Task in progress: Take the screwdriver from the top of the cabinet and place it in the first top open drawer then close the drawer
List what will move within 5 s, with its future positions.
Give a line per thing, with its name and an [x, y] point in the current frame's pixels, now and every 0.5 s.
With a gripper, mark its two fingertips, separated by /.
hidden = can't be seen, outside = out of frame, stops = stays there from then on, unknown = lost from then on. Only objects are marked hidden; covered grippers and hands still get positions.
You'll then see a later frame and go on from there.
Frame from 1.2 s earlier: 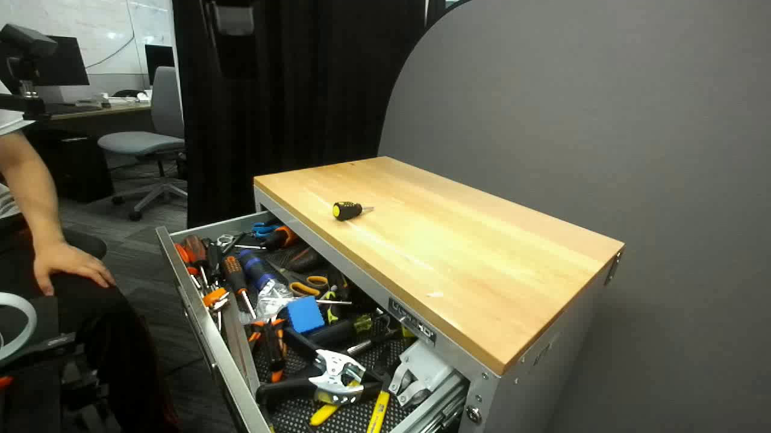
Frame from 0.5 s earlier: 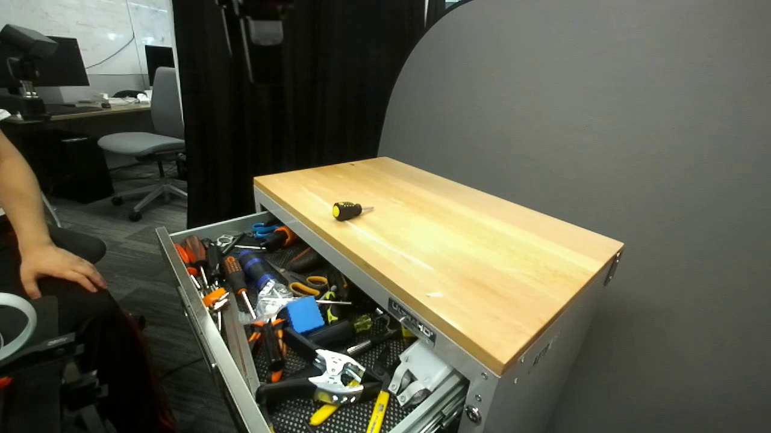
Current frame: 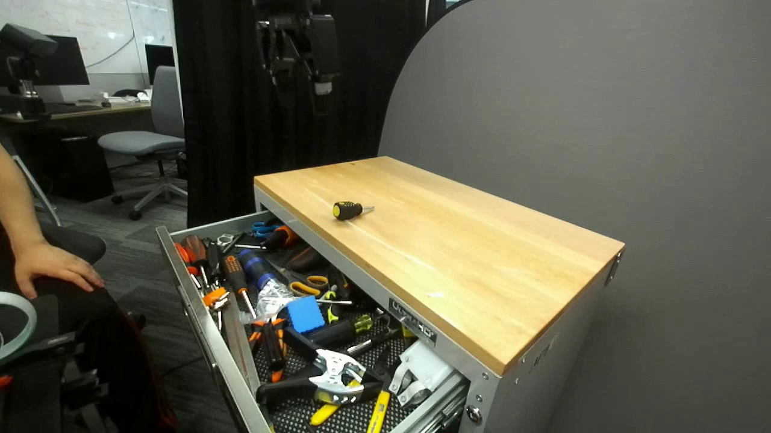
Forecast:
black and yellow stubby screwdriver: [349, 210] [349, 210] [349, 210] [349, 210] [349, 210] [351, 211] [339, 217] [306, 231] [277, 259] [249, 291] [241, 301]
gripper: [324, 114]/[291, 107] [364, 158]/[331, 148] [352, 189]/[322, 174] [339, 205]/[313, 189] [357, 207]/[331, 192] [353, 217]/[337, 207] [363, 221]/[356, 215] [323, 239]/[314, 235] [273, 248]/[262, 241] [257, 272]/[229, 254] [181, 345]/[155, 310]

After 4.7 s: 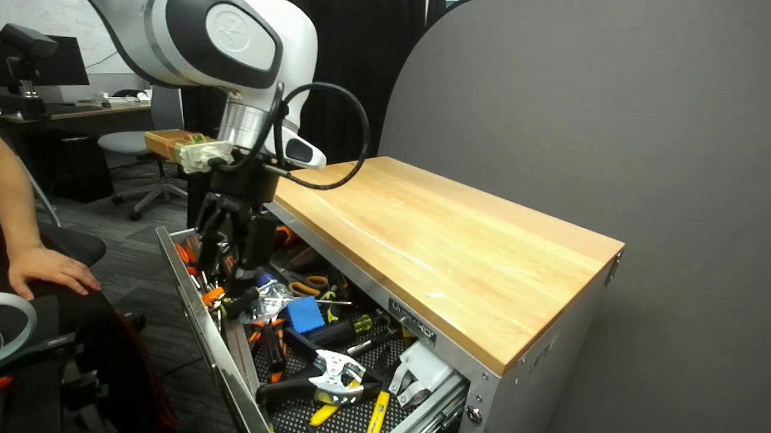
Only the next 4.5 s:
metal tool drawer: [306, 330] [306, 330] [307, 330] [311, 330] [326, 334] [341, 336] [353, 331] [360, 324] stops
gripper: [237, 295]/[207, 272] [160, 372]/[136, 333] [151, 409]/[145, 391] [210, 376]/[210, 376] [246, 359]/[246, 359] [276, 340]/[276, 340] [313, 317]/[313, 317] [320, 299]/[320, 298] [322, 296]/[321, 290] [321, 249]/[303, 235]

